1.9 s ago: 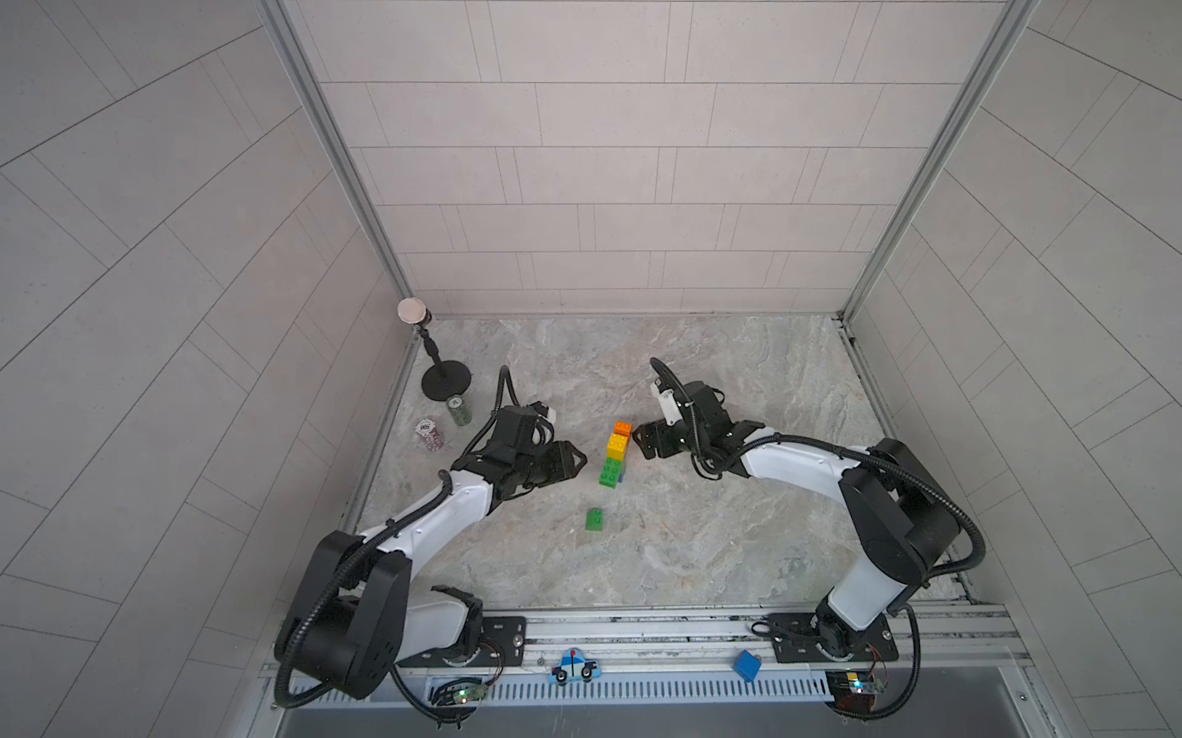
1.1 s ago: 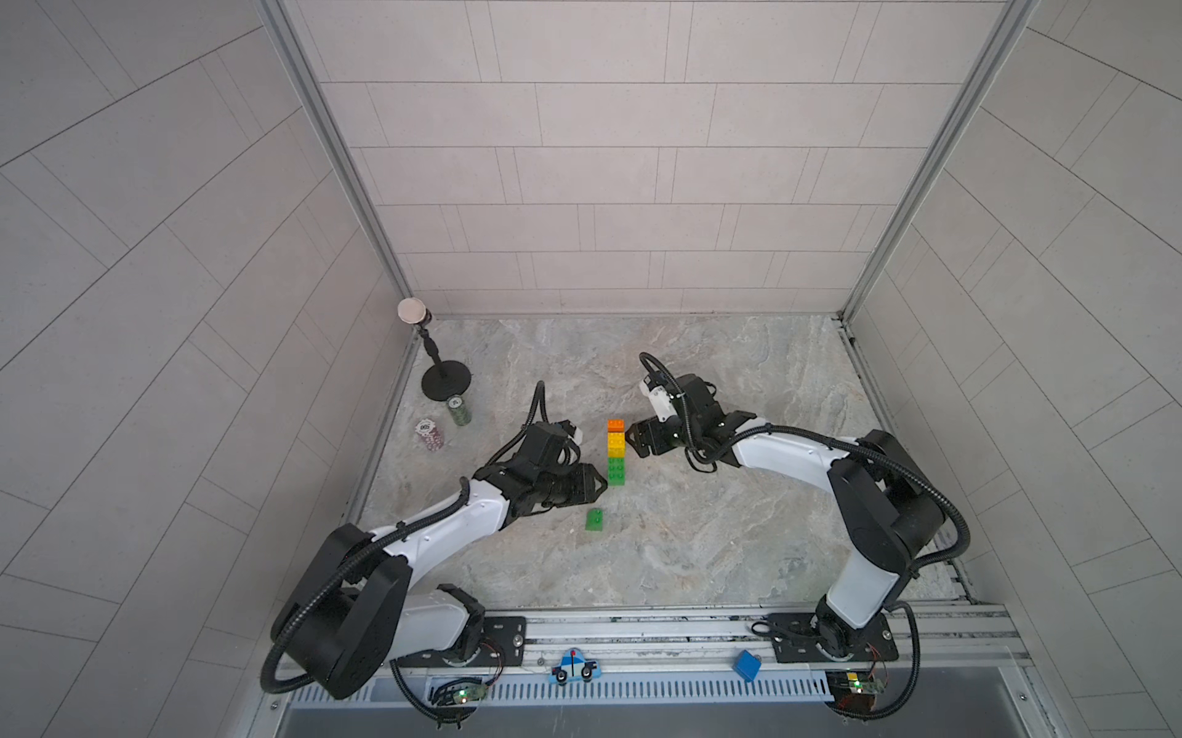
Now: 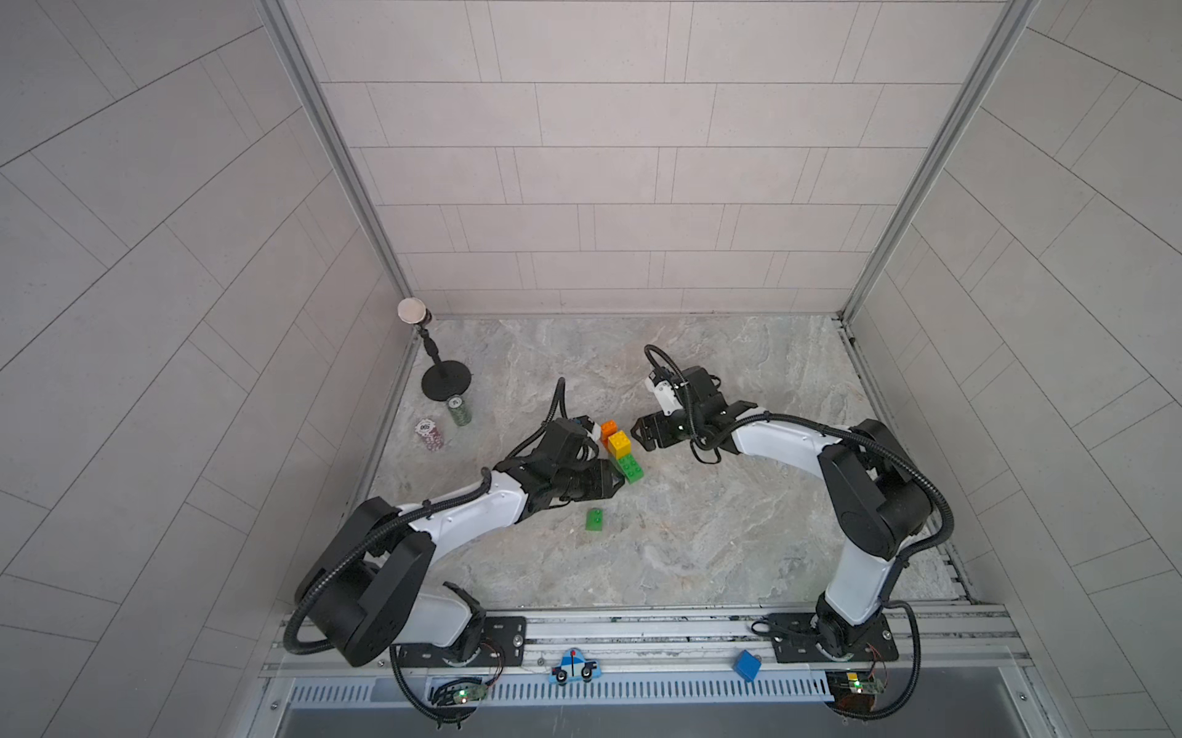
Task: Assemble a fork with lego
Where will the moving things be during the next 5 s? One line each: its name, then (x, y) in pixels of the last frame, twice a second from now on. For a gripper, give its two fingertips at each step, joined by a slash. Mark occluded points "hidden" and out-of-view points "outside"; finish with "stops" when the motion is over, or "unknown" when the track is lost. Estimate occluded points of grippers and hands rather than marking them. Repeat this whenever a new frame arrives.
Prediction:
green lego brick: (595, 518) (595, 518) (595, 518) (595, 518) (597, 523) (603, 535) (617, 546) hidden hidden hidden hidden
left gripper: (626, 478)/(615, 491) (632, 478)/(621, 491) (598, 482)/(589, 502) (594, 489)/(587, 506) (598, 500)/(591, 515) (601, 518)/(594, 533) (605, 543)/(596, 561) (547, 500)/(541, 522) (553, 504)/(546, 525) (556, 506)/(549, 526) (559, 495)/(551, 516)
right gripper: (630, 430)/(645, 450) (654, 426)/(665, 448) (672, 456)/(691, 498) (689, 470)/(707, 516) (693, 468)/(710, 515) (694, 467)/(711, 515) (689, 490)/(702, 534) (626, 550)/(637, 585) (598, 551)/(602, 584) (585, 549)/(585, 581) (593, 542)/(595, 570)

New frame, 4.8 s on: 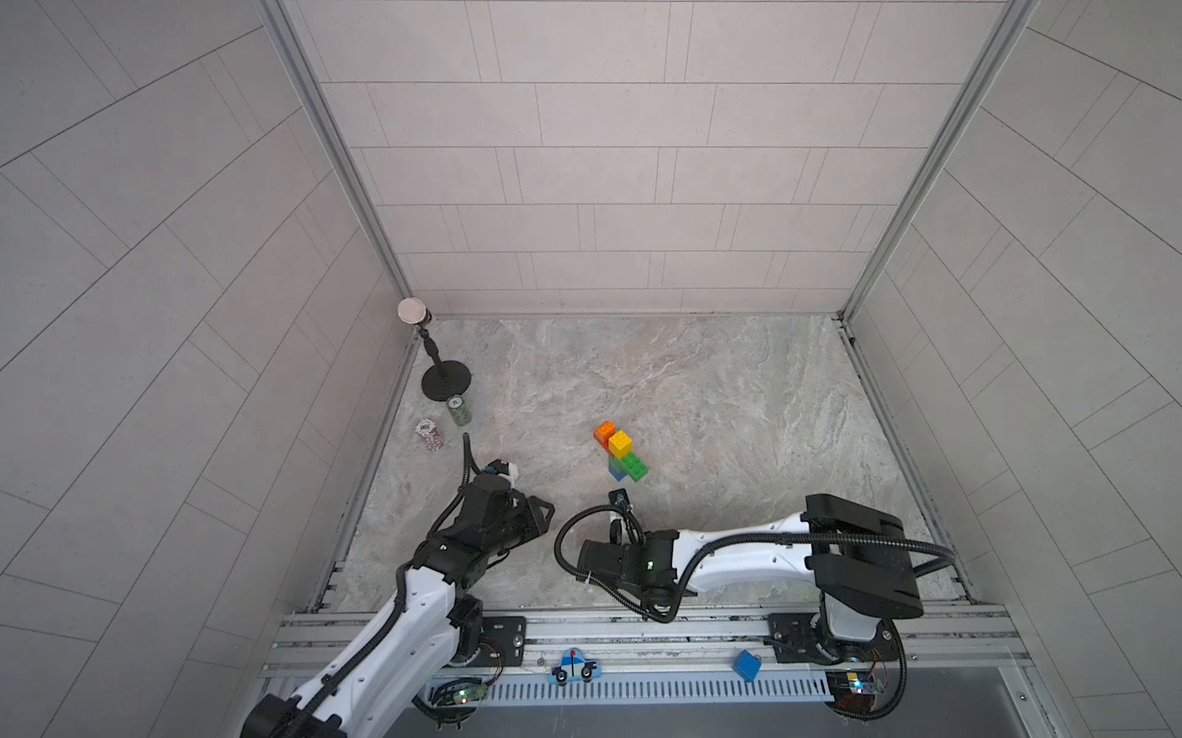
green lego brick: hidden hidden (639, 509) (662, 493) (635, 506) (632, 500) (630, 494) (633, 493) (638, 493) (643, 490) (647, 483)
left gripper: (556, 506)/(549, 526) (564, 480)/(556, 500) (576, 452)/(567, 471) (592, 425)/(581, 443) stops
right gripper: (584, 548)/(584, 579) (608, 534)/(612, 557) (639, 513)/(646, 530) (661, 492)/(669, 510) (639, 504)/(645, 520) (635, 499)/(640, 515) (632, 494)/(635, 510) (635, 493)/(637, 508) (638, 491)/(640, 507) (642, 488)/(644, 504) (650, 483)/(655, 501)

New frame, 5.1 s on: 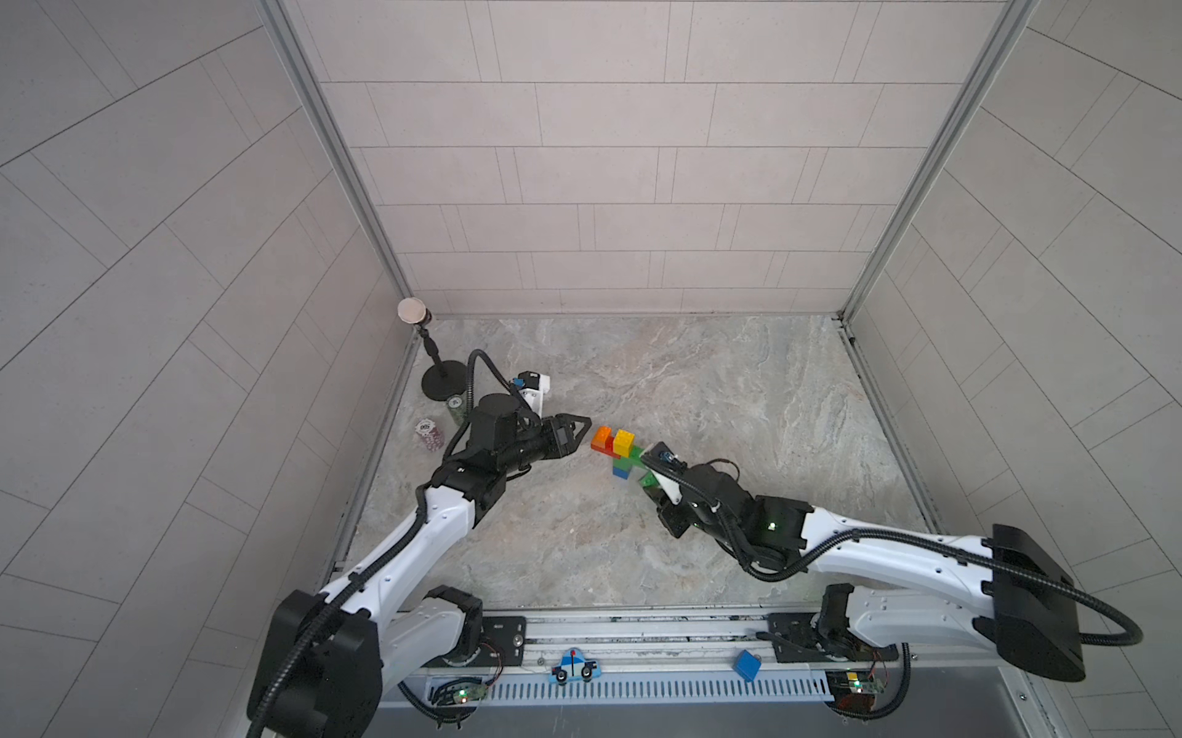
green lego brick: (648, 482) (672, 455) (683, 436) (671, 437) (667, 436) (668, 440) (669, 443) (663, 448) stops
left gripper: (593, 421)/(582, 439) (614, 425)/(602, 443) (626, 425)/(613, 443) (626, 429)/(613, 445) (626, 432)/(613, 447) stops
right gripper: (652, 482)/(658, 500) (674, 453)/(671, 470) (686, 430)/(676, 445) (675, 431)/(666, 446) (670, 431)/(663, 445) (670, 434)/(662, 449) (670, 437)/(661, 452) stops

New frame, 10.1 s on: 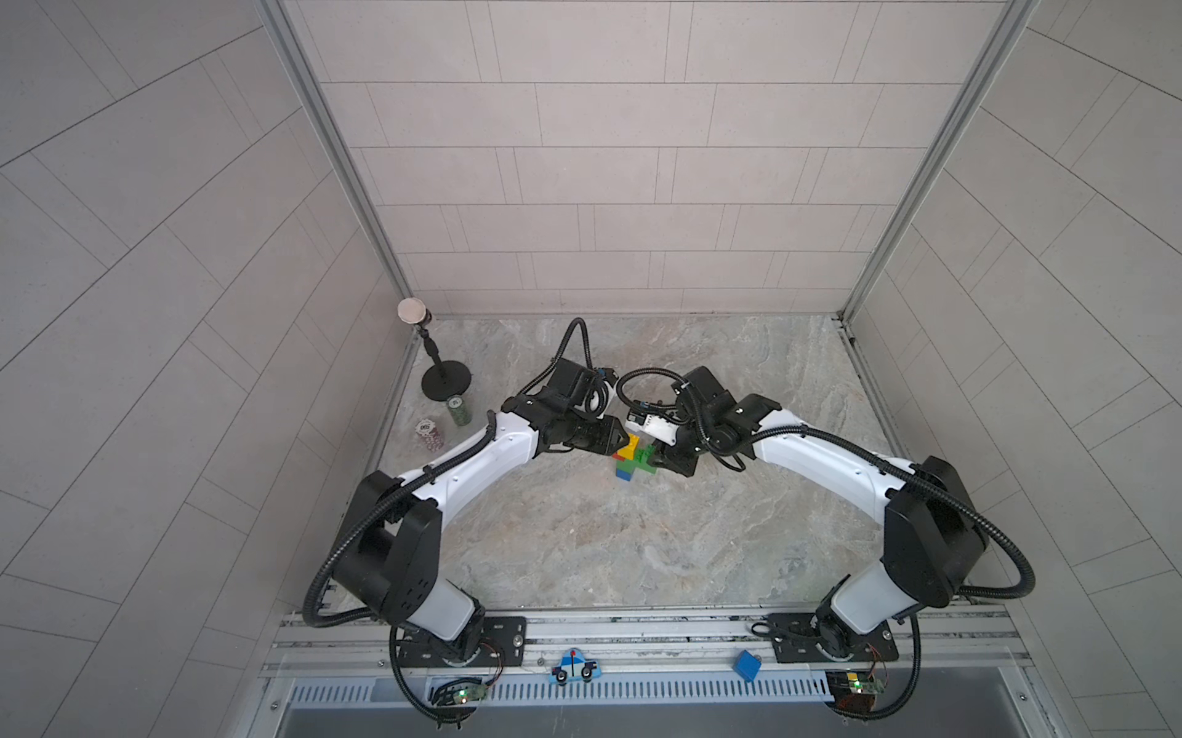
right gripper: (648, 445)/(650, 463) (647, 443)/(665, 472) (663, 440)/(679, 471) (656, 438)/(673, 470) (652, 440)/(667, 472) (649, 445)/(661, 474) (646, 446)/(658, 474) (646, 446)/(658, 474) (646, 445)/(659, 474) (660, 439)/(676, 472) (670, 443)/(686, 477)

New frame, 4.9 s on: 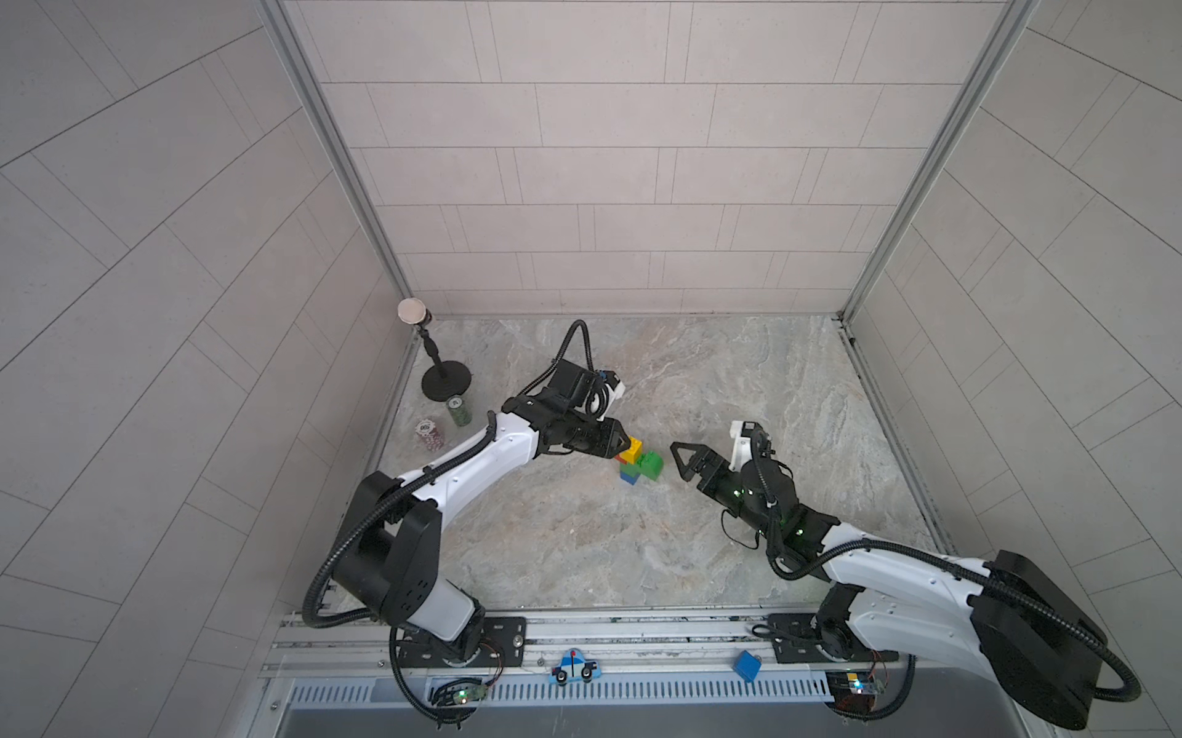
left gripper: (632, 441)/(619, 454) (632, 441)/(619, 452) (630, 437)/(619, 450) (599, 430)/(586, 447) (587, 427)/(575, 445) (583, 426)/(571, 445) (582, 426)/(571, 445) (582, 426)/(571, 445) (581, 426)/(569, 445) (575, 422)/(566, 442) (583, 440)/(572, 465)
right gripper: (670, 445)/(685, 478) (667, 437)/(687, 476) (661, 435)/(685, 470) (635, 437)/(659, 460) (624, 440)/(646, 459) (621, 440)/(643, 458) (621, 439)/(643, 458) (619, 444)/(641, 462) (617, 450)/(640, 467) (621, 441)/(645, 460) (634, 441)/(649, 449)

